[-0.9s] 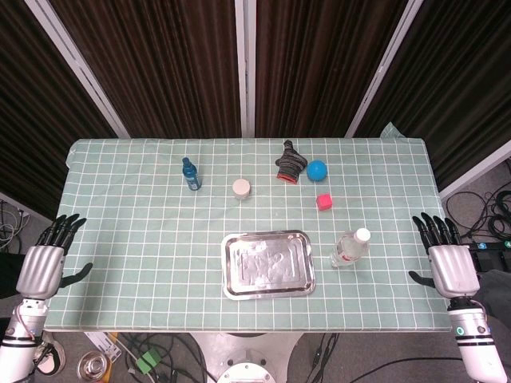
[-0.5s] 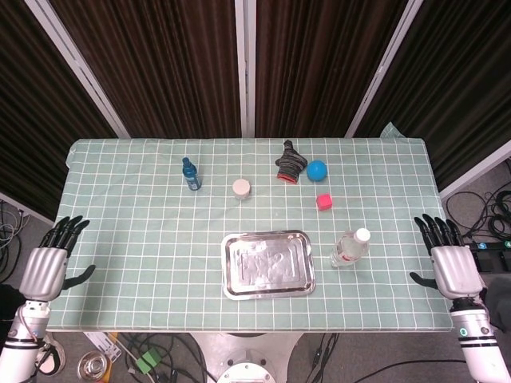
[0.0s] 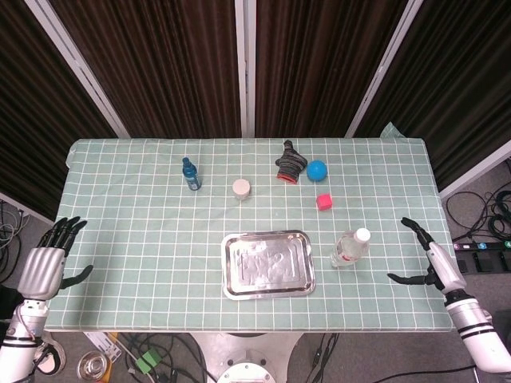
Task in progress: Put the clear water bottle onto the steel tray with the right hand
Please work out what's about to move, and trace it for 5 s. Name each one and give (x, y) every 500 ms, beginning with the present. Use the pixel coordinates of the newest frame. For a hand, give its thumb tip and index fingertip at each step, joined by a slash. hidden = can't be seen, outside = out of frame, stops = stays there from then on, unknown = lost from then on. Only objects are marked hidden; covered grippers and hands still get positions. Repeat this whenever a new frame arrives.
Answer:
clear water bottle: (349, 249) (349, 249) (348, 249) (346, 247) (349, 228) (350, 220) (330, 234) (336, 231) (324, 231) (329, 232) (299, 245)
right hand: (387, 274)/(402, 221) (364, 268)/(367, 223) (343, 264)/(340, 231) (331, 257)/(330, 239) (329, 240)/(329, 219) (330, 232)/(330, 213) (312, 246)/(311, 228) (318, 242)/(318, 225) (306, 243)/(306, 225) (311, 244)/(311, 227) (282, 257)/(282, 242)

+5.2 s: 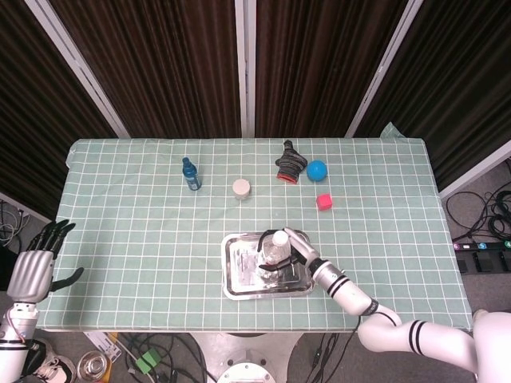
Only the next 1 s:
right hand: (259, 266)/(258, 251) (267, 278)/(257, 244) (325, 270)/(312, 215)

